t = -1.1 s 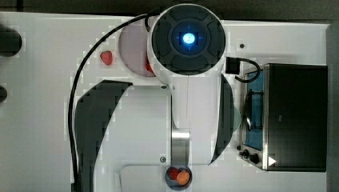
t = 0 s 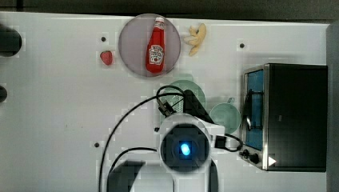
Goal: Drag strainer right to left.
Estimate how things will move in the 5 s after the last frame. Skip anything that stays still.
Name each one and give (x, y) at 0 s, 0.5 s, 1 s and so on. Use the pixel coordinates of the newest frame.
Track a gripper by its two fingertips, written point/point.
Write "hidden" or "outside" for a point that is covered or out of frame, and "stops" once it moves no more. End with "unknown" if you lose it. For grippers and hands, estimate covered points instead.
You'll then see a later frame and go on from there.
green oval strainer: (183, 113) (183, 113) (182, 113) (180, 113) (172, 112) (159, 114) (145, 116) (123, 115) (104, 114) (92, 113) (81, 112)
gripper: (186, 138)/(169, 113) (176, 132)/(169, 108) (169, 124)/(165, 101) (165, 126)/(162, 105) (157, 126)/(155, 105) (141, 129)/(139, 107) (129, 128)/(128, 106) (104, 126)/(104, 104) (87, 123)/(88, 102) (78, 126)/(79, 104) (70, 122)/(72, 100)

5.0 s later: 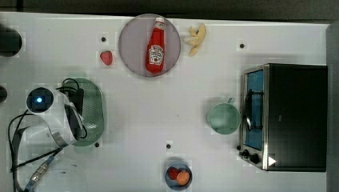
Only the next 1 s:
green oval strainer: (82, 112) (74, 111) (69, 114)
gripper: (71, 122)/(73, 101) (61, 123)/(62, 102) (59, 132)/(56, 110)

